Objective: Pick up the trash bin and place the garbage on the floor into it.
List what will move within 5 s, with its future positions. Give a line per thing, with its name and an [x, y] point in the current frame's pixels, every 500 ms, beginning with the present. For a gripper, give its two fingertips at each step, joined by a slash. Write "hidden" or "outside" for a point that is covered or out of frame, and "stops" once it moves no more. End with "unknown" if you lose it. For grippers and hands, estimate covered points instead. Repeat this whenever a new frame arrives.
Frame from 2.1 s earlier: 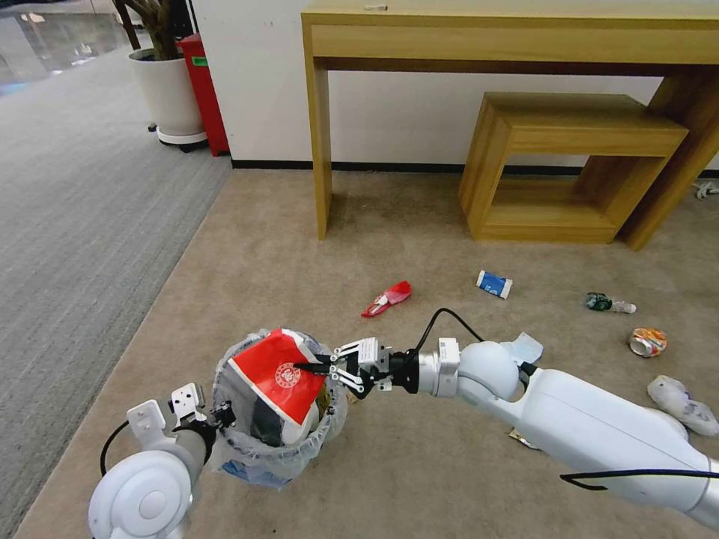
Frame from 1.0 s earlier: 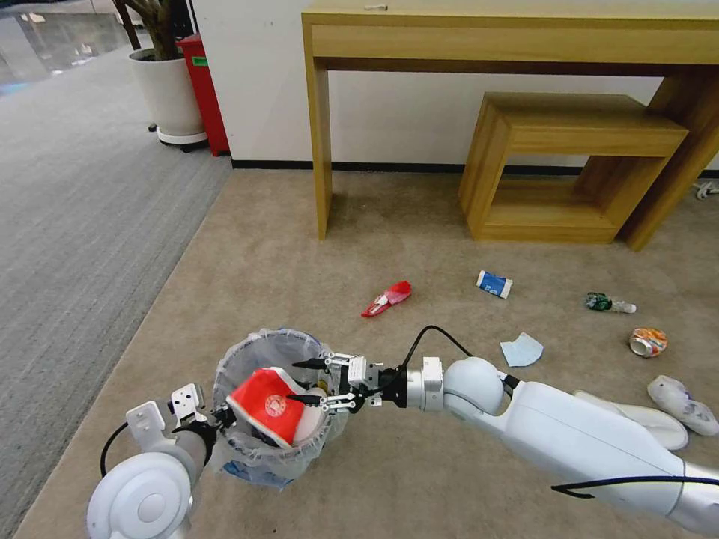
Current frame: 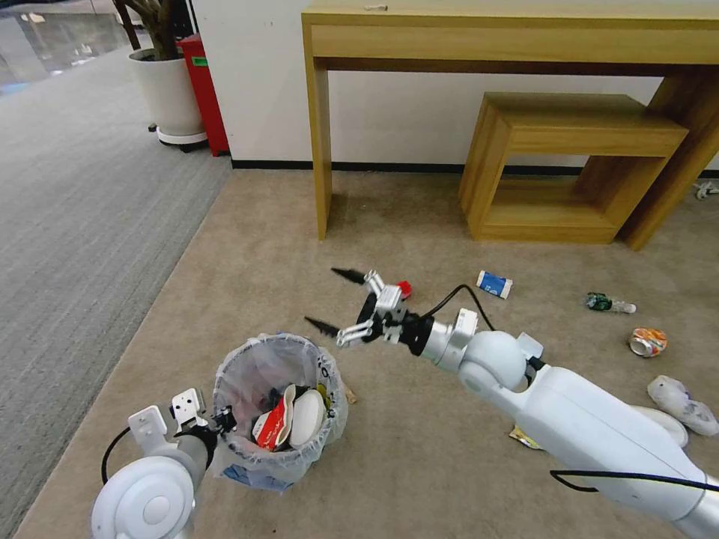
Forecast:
trash bin with plastic liner: [280, 410] [273, 406] [257, 407] [246, 411] [237, 415] stops
red and white paper bag: [275, 421] [268, 418] [251, 419] [241, 422] [232, 425] stops
long brown paper-wrapped stick: [331, 371] [331, 371] [331, 371] [331, 371] [331, 371] [331, 371] [339, 371] [353, 371] [362, 371] [362, 373] [363, 410]
robot's left gripper: [230, 410]/[231, 410] [224, 407]/[225, 407] [209, 407]/[209, 407] [189, 412]/[190, 412] [182, 418]/[182, 418] [185, 418]/[186, 418] stops
robot's right gripper: [336, 270]/[309, 318] [395, 247]/[364, 284] [444, 282]/[411, 311] [467, 292]/[430, 313] [471, 294]/[433, 312] [471, 295]/[434, 314] [469, 297]/[435, 315] stops

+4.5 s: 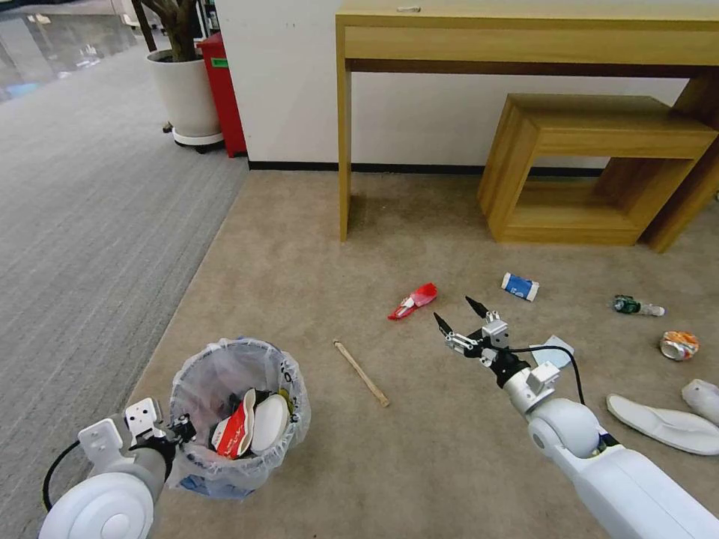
long brown paper-wrapped stick: [362, 373] [363, 410] [364, 439] stops
robot's right gripper: [467, 300]/[436, 316] [465, 301]/[435, 317] [468, 301]/[433, 320] [454, 314]/[419, 338] [441, 348]/[410, 375] [446, 392]/[415, 419] [446, 420]/[413, 446] [434, 433]/[403, 459] [425, 433]/[395, 457] [421, 435]/[391, 460] [415, 437]/[387, 463]

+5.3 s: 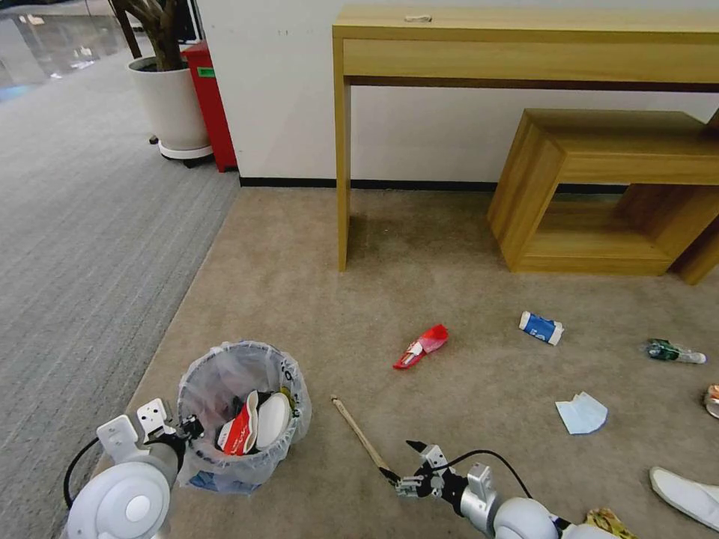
robot's right gripper: [406, 445]/[381, 471] [402, 454]/[378, 481] [405, 458]/[382, 485] [401, 462]/[378, 488] [398, 468]/[375, 494] [396, 470]/[374, 495] [398, 471]/[378, 496] [397, 472]/[376, 497] stops

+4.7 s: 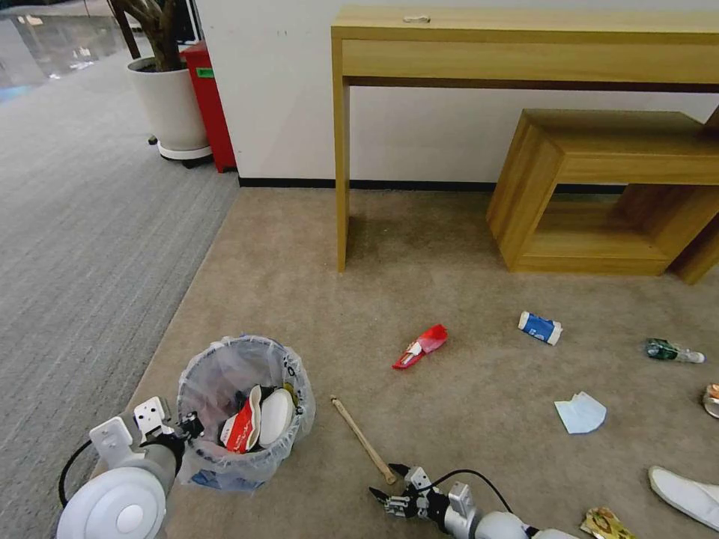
long brown paper-wrapped stick: [364, 439] [364, 439] [364, 439] [364, 439] [364, 439] [364, 438] [363, 436] [370, 425] [392, 408] [416, 395] [415, 381]
robot's left gripper: [196, 416]/[196, 416] [196, 415]/[197, 415] [198, 414]/[198, 414] [203, 415]/[204, 415] [206, 415]/[207, 415] [211, 417]/[212, 417] [208, 419]/[208, 419] [207, 421]/[208, 421] stops
robot's right gripper: [392, 470]/[372, 493] [392, 476]/[378, 493] [391, 477]/[380, 492] [394, 477]/[385, 489] [395, 478]/[389, 485] [396, 477]/[392, 482] [394, 473]/[394, 473] [396, 464]/[396, 464] [411, 445]/[411, 445] [420, 430]/[420, 430] [418, 418]/[418, 418]

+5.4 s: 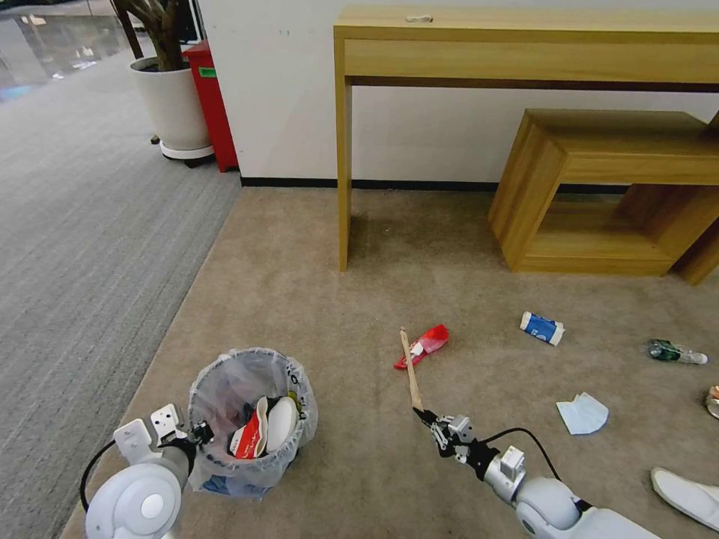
trash bin with plastic liner: [252, 422] [253, 421] [252, 420] [252, 418] [252, 417] [250, 415] [250, 413] [250, 413] [251, 412] [254, 409] [255, 393]
red and white paper bag: [249, 431] [250, 430] [252, 429] [253, 429] [254, 428] [253, 426] [253, 424] [253, 424] [253, 423] [252, 420] [253, 406]
long brown paper-wrapped stick: [411, 369] [413, 340] [405, 330] [397, 321] [389, 311] [373, 306] [361, 311] [364, 314] [354, 324] [348, 328] [347, 330]
robot's left gripper: [206, 426]/[206, 426] [207, 426]/[207, 426] [207, 426]/[207, 426] [207, 426]/[207, 426] [208, 426]/[209, 425] [209, 426]/[209, 426] [211, 426]/[211, 426] [211, 427]/[211, 427] [210, 422]/[211, 422] [210, 412]/[211, 412] [208, 394]/[209, 394]
robot's right gripper: [415, 409]/[415, 409] [417, 377]/[417, 377] [414, 355]/[414, 355] [409, 358]/[409, 358] [400, 368]/[400, 368] [388, 363]/[388, 363] [377, 367]/[377, 368] [378, 368]/[378, 368] [367, 382]/[367, 382] stops

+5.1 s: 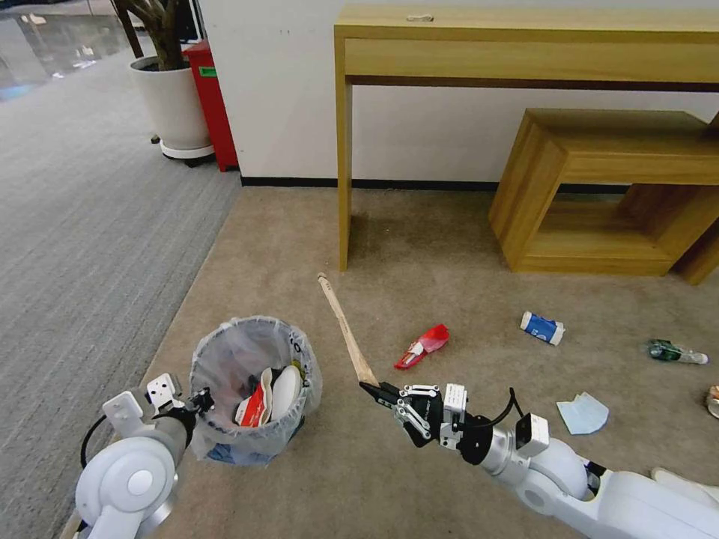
trash bin with plastic liner: [255, 390] [258, 386] [259, 387] [260, 377] [263, 372] [266, 371] [271, 374] stops
red and white paper bag: [254, 402] [258, 399] [261, 399] [262, 389] [263, 385] [265, 384] [270, 387] [270, 389] [271, 387] stops
long brown paper-wrapped stick: [347, 330] [334, 331] [311, 332] [292, 350] [281, 374] [283, 383] [275, 377] [266, 369] stops
robot's left gripper: [209, 390]/[209, 390] [212, 387]/[212, 387] [215, 388]/[216, 388] [216, 378]/[216, 378] [218, 374]/[218, 374] [222, 373]/[222, 373] [226, 375]/[226, 375] [226, 375]/[226, 375] [222, 373]/[222, 372] [226, 372]/[226, 372] [230, 372]/[230, 372]
robot's right gripper: [364, 385]/[364, 385] [353, 385]/[353, 386] [334, 392]/[334, 392] [320, 409]/[320, 410] [312, 434]/[312, 434] [310, 439]/[310, 439] [300, 431]/[300, 431] [288, 419]/[288, 419] [292, 430]/[292, 430] [292, 427]/[291, 427] [274, 412]/[274, 412]

